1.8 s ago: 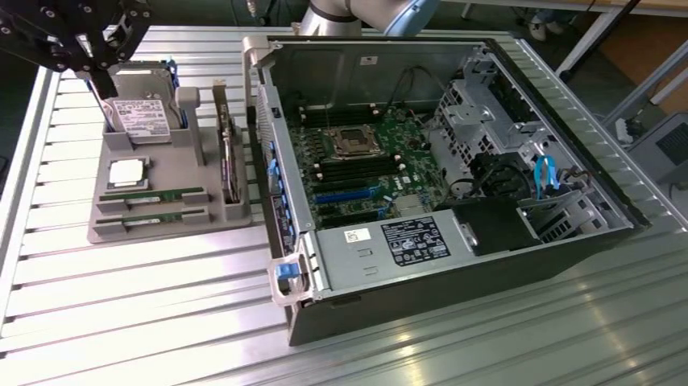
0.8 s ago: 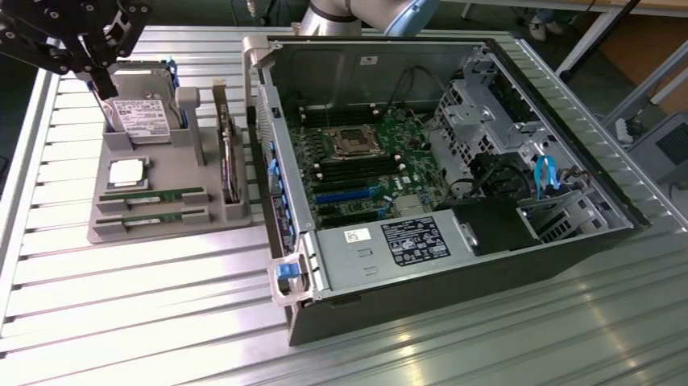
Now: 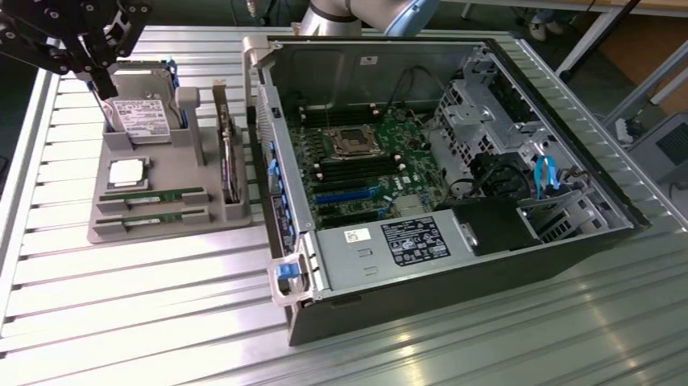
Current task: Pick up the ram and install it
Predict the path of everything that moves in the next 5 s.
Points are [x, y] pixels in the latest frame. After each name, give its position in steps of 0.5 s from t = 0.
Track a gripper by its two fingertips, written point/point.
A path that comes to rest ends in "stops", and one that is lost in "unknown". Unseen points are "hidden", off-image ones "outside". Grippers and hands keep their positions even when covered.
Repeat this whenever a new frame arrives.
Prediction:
gripper: [108, 92]/[108, 92] [108, 92]/[108, 92] [107, 92]/[107, 92] [106, 93]/[106, 93] [104, 93]/[104, 93] [104, 94]/[104, 94] [103, 95]/[103, 95] [102, 96]/[102, 96] [103, 98]/[103, 98] [106, 105]/[106, 105] [110, 114]/[110, 114]

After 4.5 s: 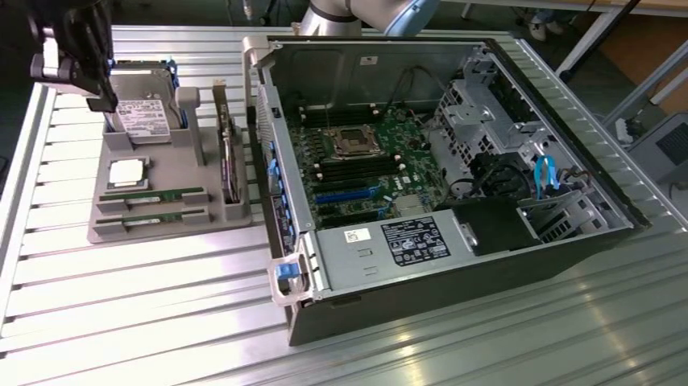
gripper: [106, 105]/[106, 105] [110, 114]/[110, 114] [110, 114]/[110, 114] [110, 114]/[110, 114] [111, 110]/[108, 118] [112, 108]/[107, 122] [111, 116]/[106, 131] [109, 127]/[105, 142] [111, 131]/[107, 146] [117, 144]/[113, 159] [120, 151]/[116, 166]

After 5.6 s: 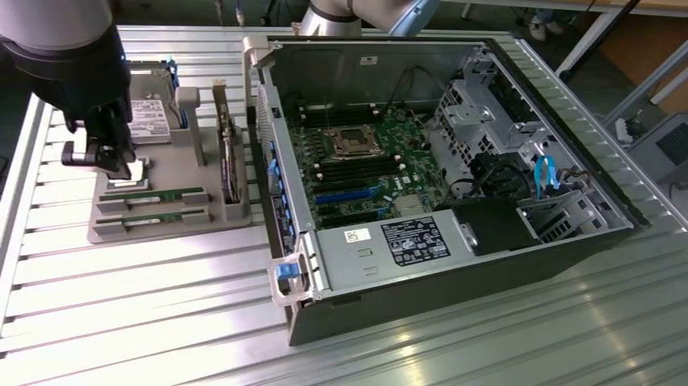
gripper: [125, 161]/[121, 175] [127, 166]/[123, 180] [129, 171]/[126, 185] [132, 176]/[129, 190] [134, 181]/[131, 195] [136, 185]/[133, 199] [136, 185]/[133, 199] [135, 186]/[133, 200] [135, 190]/[133, 204] [136, 192]/[134, 206] [140, 199]/[137, 213]

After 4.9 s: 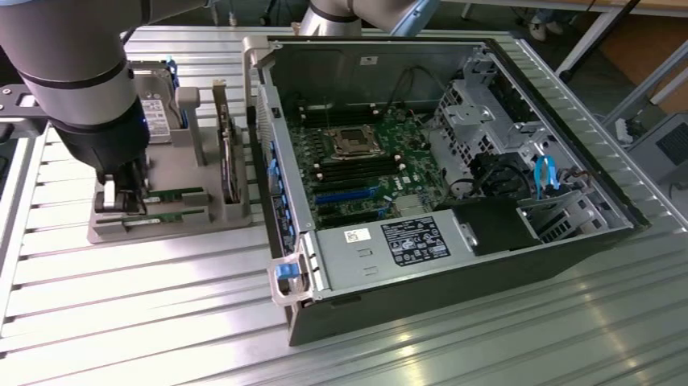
gripper: [139, 198]/[137, 211] [140, 201]/[138, 215] [140, 203]/[138, 216] [142, 207]/[140, 221] [143, 208]/[141, 221] [144, 210]/[143, 223] [155, 209]/[153, 222] [167, 207]/[166, 220] stops

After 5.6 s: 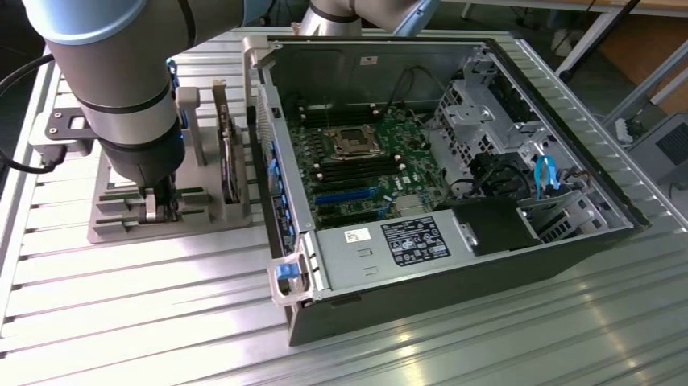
green RAM stick: [151, 219] [151, 219] [151, 219] [151, 219] [151, 219] [151, 219] [150, 216] [146, 207] [142, 194] [132, 162] [123, 133]
gripper: [169, 211]/[168, 218] [169, 211]/[168, 219] [169, 214]/[168, 216] [169, 214]/[168, 216] [169, 213]/[168, 215] [168, 214]/[168, 214] [168, 212]/[168, 212] [165, 203]/[165, 203] [160, 185]/[160, 186] [156, 157]/[156, 158] [151, 126]/[151, 126]

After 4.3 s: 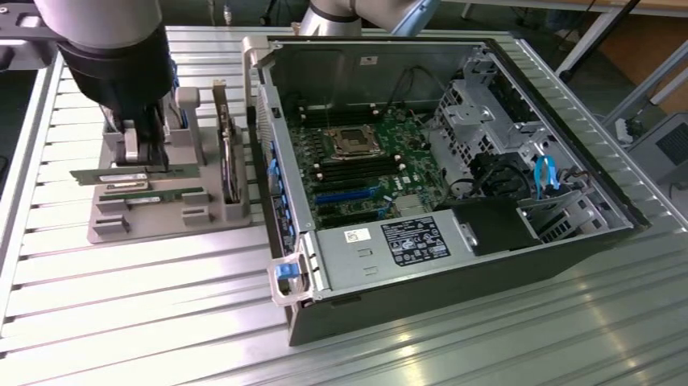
green RAM stick: [135, 174] [127, 145] [132, 126] [157, 122] [182, 118] [218, 116] [262, 113] [305, 111] [348, 109] [384, 107] [393, 106]
gripper: [158, 169]/[158, 169] [154, 139]/[154, 139] [149, 112]/[149, 113] [154, 110]/[154, 110] [202, 108]/[202, 108] [249, 105]/[249, 106] [304, 102]/[304, 103] [331, 101]/[331, 101] [370, 99]/[370, 100] [407, 97]/[408, 98] [410, 97]/[411, 97]

